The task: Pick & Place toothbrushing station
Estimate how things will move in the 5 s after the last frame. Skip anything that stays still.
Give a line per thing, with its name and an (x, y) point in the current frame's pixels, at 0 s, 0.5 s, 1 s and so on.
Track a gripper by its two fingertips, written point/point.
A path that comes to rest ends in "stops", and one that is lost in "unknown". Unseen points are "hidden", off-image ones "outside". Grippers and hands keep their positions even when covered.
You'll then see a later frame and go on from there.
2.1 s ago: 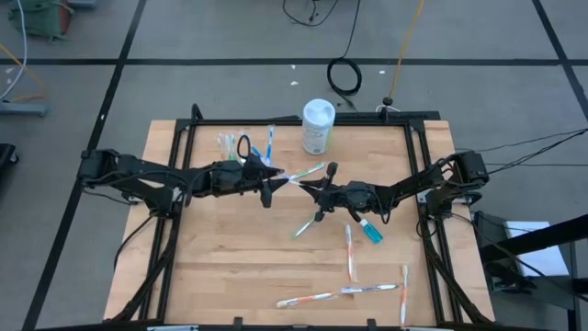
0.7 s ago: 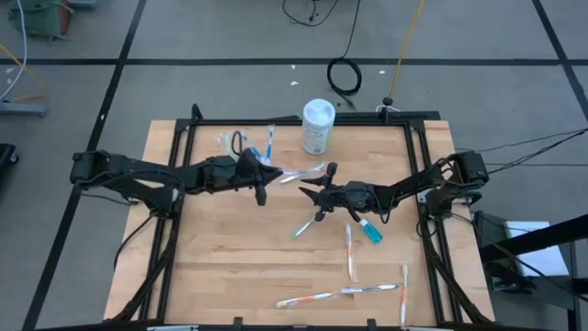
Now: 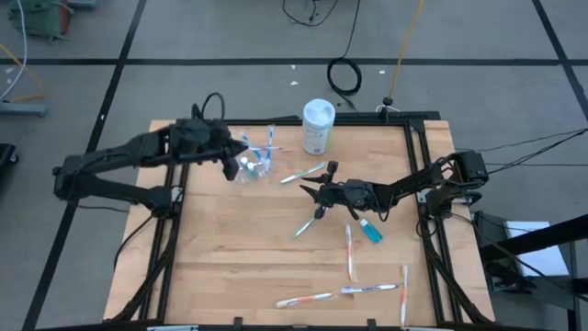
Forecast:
robot's left gripper: (247, 145)/(248, 146) (251, 150)/(252, 151) (259, 154)/(259, 155) (252, 133)/(255, 140) (254, 126)/(259, 132) (269, 149)/(272, 157) (274, 166)/(276, 174) (276, 182)/(277, 190) (276, 192)/(276, 200) stops
robot's right gripper: (300, 185)/(301, 179) (300, 185)/(301, 179) (300, 185)/(301, 179) (300, 185)/(301, 179) (300, 185)/(301, 179) (301, 189)/(303, 181) (304, 195)/(306, 185) (302, 212)/(302, 201) (302, 223)/(300, 213) (301, 241)/(298, 230) (311, 231)/(311, 221)

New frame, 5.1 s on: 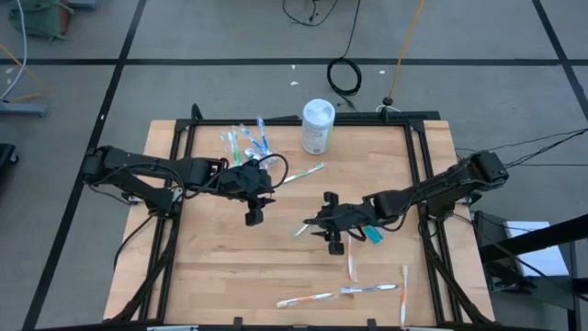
white and dark blue toothbrush: (369, 288) (369, 288) (369, 288) (370, 288) (369, 287) (362, 283) (352, 266) (336, 231) (321, 196) (312, 195) (304, 194)
robot's left gripper: (274, 192)/(275, 200) (274, 191)/(275, 200) (274, 191)/(275, 200) (274, 191)/(275, 199) (274, 190)/(275, 198) (274, 190)/(275, 198) (276, 189)/(277, 198) (276, 189)/(277, 198) (267, 181)/(267, 190) (278, 185)/(278, 194) (292, 188)/(292, 197)
robot's right gripper: (311, 233)/(311, 223) (330, 269)/(326, 259) (343, 287)/(341, 278) (357, 302)/(355, 294) (362, 295)/(360, 288) (357, 281)/(356, 281) (340, 280)/(340, 279) (318, 229)/(318, 228) (314, 193)/(314, 192) (308, 189)/(308, 188) (292, 189)/(292, 188)

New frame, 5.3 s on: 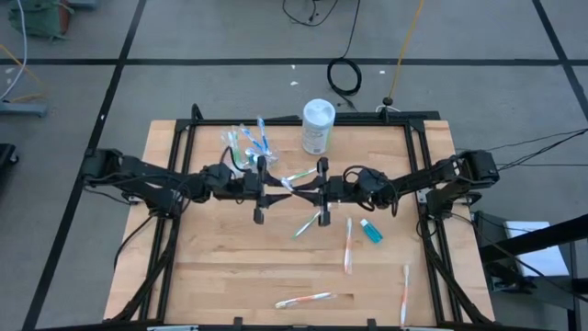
white and dark blue toothbrush: (299, 193) (285, 194) (280, 191) (271, 182) (250, 170) (233, 159) (233, 156) stops
robot's left gripper: (292, 186)/(292, 195) (293, 191)/(292, 200) (293, 196)/(293, 197) (284, 182)/(284, 183) (249, 159)/(250, 159) (235, 158)/(235, 159) (233, 154)/(234, 154) (238, 158)/(239, 159) (237, 159)/(240, 161) (234, 157)/(240, 162) (231, 156)/(236, 161)
robot's right gripper: (292, 190)/(292, 189) (278, 193)/(278, 192) (278, 196)/(278, 192) (285, 190)/(286, 182) (296, 190)/(297, 183) stops

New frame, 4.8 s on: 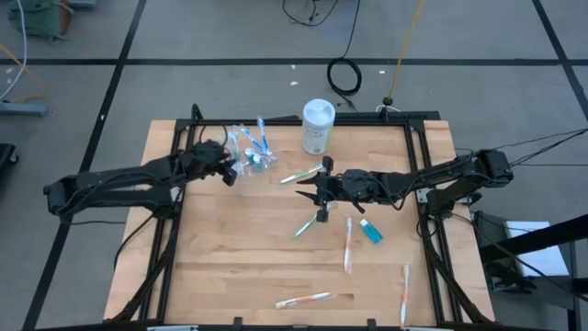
white and orange toothbrush: (348, 246) (348, 246) (348, 246) (348, 246) (348, 246) (348, 246) (348, 246) (345, 246) (347, 235) (328, 218) (309, 188)
robot's right gripper: (296, 190)/(297, 183) (298, 191)/(299, 184) (307, 197)/(308, 190) (323, 217)/(324, 211) (338, 231)/(340, 226) (349, 232)/(353, 229) (346, 228)/(350, 225) (340, 231)/(343, 228) (334, 226)/(334, 225) (322, 210)/(322, 210) (304, 174)/(304, 174)

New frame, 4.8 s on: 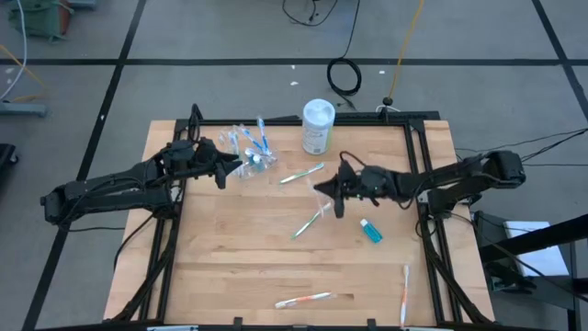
white and orange toothbrush: (316, 197) (297, 175) (279, 153) (264, 136) (264, 141) (263, 145) stops
robot's left gripper: (239, 157)/(242, 162) (239, 157)/(242, 162) (239, 158)/(243, 163) (239, 158)/(243, 163) (239, 158)/(243, 163) (239, 158)/(243, 163) (239, 158)/(243, 163) (245, 165)/(246, 173) (261, 180)/(262, 189) (280, 179)/(282, 188) (302, 169)/(304, 178)
robot's right gripper: (314, 187)/(314, 187) (282, 158)/(282, 158) (263, 124)/(263, 124) (265, 123)/(265, 123) (267, 134)/(267, 134) (270, 141)/(270, 141) (269, 141)/(271, 137) (290, 162)/(293, 156) (310, 184)/(312, 178) (338, 200)/(340, 195) (341, 198)/(344, 194)

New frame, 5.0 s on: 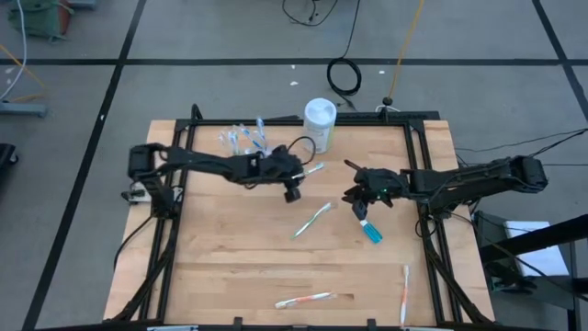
white and green toothbrush: (302, 173) (302, 173) (302, 174) (300, 177) (297, 175) (283, 168) (266, 160) (251, 153) (241, 153) stops
robot's left gripper: (302, 169)/(304, 178) (307, 165)/(310, 173) (306, 166)/(308, 173) (302, 169)/(305, 176) (302, 173)/(302, 174) (287, 153)/(287, 153) (260, 145)/(260, 145) (252, 152)/(252, 152) (236, 148)/(236, 148) (235, 152)/(235, 152) (235, 156)/(235, 156)
robot's right gripper: (341, 198)/(344, 194) (341, 198)/(343, 194) (341, 198)/(343, 194) (341, 198)/(343, 194) (341, 198)/(343, 194) (341, 198)/(343, 194) (341, 198)/(343, 194) (341, 198)/(343, 194) (341, 198)/(343, 194) (335, 195)/(336, 190) (328, 181)/(329, 175)

